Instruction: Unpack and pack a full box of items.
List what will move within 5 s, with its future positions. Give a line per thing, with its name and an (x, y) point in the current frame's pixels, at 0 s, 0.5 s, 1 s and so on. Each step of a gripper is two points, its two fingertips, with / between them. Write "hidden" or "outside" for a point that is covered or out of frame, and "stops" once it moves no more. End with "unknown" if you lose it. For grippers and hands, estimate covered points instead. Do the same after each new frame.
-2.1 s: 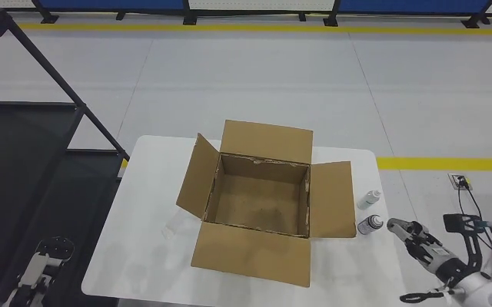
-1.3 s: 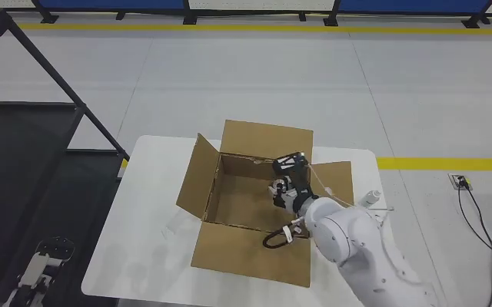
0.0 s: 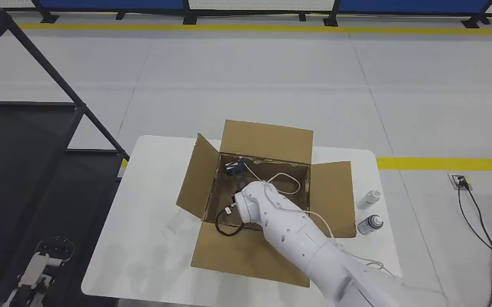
blue and white spray can: (370, 224) (370, 224) (370, 224) (370, 224) (370, 224) (371, 224) (383, 215) (380, 194) (334, 187) (268, 191) (268, 195)
robot's right gripper: (229, 198)/(260, 187) (225, 193)/(263, 180) (320, 194)/(375, 192) (373, 219)/(421, 226) (361, 224)/(406, 226) (361, 223)/(390, 224) (375, 217)/(385, 217) (390, 191)/(401, 193) (309, 187)/(320, 184) (262, 194)/(272, 190) (257, 197)/(273, 189)

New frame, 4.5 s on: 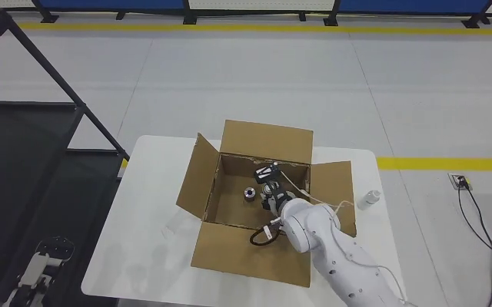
white spray bottle: (369, 200) (369, 200) (369, 200) (369, 200) (369, 200) (369, 200) (387, 186) (365, 181) (299, 196) (278, 207) (278, 210)
robot's right gripper: (262, 194)/(272, 190) (257, 197)/(273, 189) (257, 192)/(289, 180) (344, 191)/(399, 191) (364, 196)/(409, 201) (356, 195)/(389, 198) (374, 189)/(381, 190) (384, 170)/(393, 170) (280, 201)/(288, 196) (269, 209)/(277, 204) (265, 212)/(284, 201)

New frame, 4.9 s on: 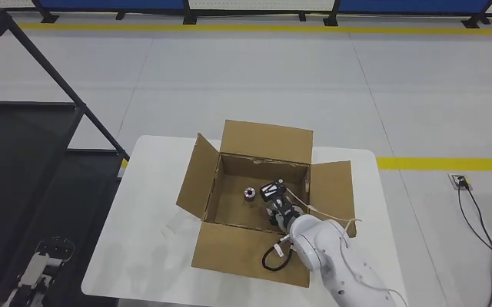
strip of clear tape: (181, 216) (181, 216) (181, 216) (181, 216) (184, 214) (192, 207) (205, 196) (209, 196) (209, 197) (204, 197) (198, 197)
robot's left gripper: (61, 239)/(40, 257) (61, 239)/(40, 257) (62, 237)/(41, 253) (121, 195)/(128, 197) (170, 186)/(189, 188) (198, 197)/(223, 205) (217, 201)/(239, 198) (223, 204)/(245, 198) (227, 205)/(251, 197) (224, 199)/(246, 191) (166, 189)/(167, 182)
robot's right gripper: (264, 212)/(283, 201) (263, 215)/(301, 196) (267, 219)/(307, 199) (325, 192)/(342, 186) (362, 187)/(362, 196) (346, 189)/(340, 192) (316, 174)/(309, 187) (301, 172)/(298, 187) (283, 180)/(291, 186) (280, 180)/(291, 183) (285, 175)/(296, 179)

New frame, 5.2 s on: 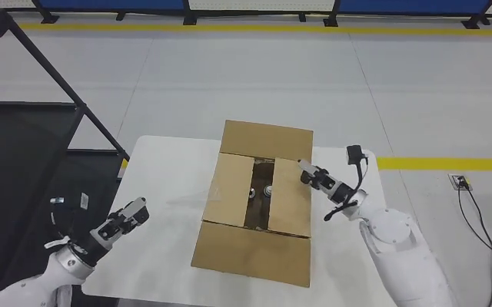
cardboard box: (260, 203) (260, 203) (260, 203) (260, 203) (260, 203) (260, 198) (261, 188) (261, 200) stops
robot's left gripper: (143, 207)/(142, 199) (171, 247)/(174, 236) (153, 217)/(143, 189) (170, 231)/(172, 205) (193, 268)/(197, 252) (201, 261)/(194, 247) (196, 224)/(184, 203) (201, 198)/(204, 174) (211, 187)/(222, 163) (216, 179)/(231, 154) (211, 171)/(218, 143)
robot's right gripper: (299, 161)/(304, 171) (327, 126)/(323, 147) (321, 125)/(318, 145) (323, 124)/(320, 144) (320, 121)/(317, 145) (315, 122)/(307, 147) (320, 119)/(309, 141) (309, 128)/(302, 154) (296, 136)/(294, 171) (287, 147)/(288, 183) (286, 157)/(286, 188)

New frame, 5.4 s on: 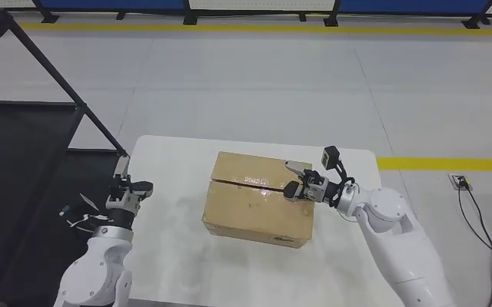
strip of clear tape: (194, 203) (195, 204) (195, 205) (193, 205) (185, 203) (182, 203) (184, 204) (184, 201) (186, 199) (193, 201) (192, 196)
robot's left gripper: (146, 186)/(125, 156) (164, 211)/(151, 180) (192, 225)/(187, 193) (198, 207)/(186, 175) (172, 206)/(151, 177) (166, 217)/(149, 187) (194, 220)/(185, 190) (202, 201)/(185, 173) (182, 200)/(159, 174) (197, 207)/(182, 178) (198, 198)/(180, 169)

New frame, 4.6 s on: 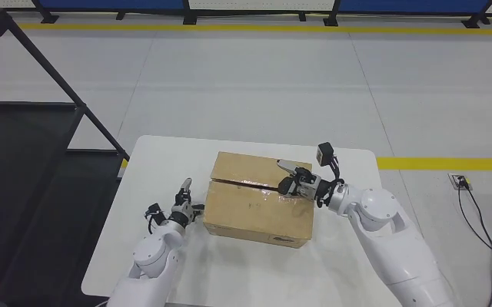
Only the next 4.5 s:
strip of clear tape: (194, 201) (191, 195) (184, 195) (179, 199) (174, 202) (172, 204) (171, 204) (171, 204) (169, 203) (165, 203)
robot's left gripper: (201, 208)/(188, 178) (196, 195)/(178, 167) (183, 193)/(162, 167) (176, 199)/(155, 173) (173, 208)/(157, 183) (162, 211)/(146, 190) (162, 223)/(157, 204) (155, 213)/(157, 202) (152, 205)/(153, 203) (141, 201)/(141, 201)

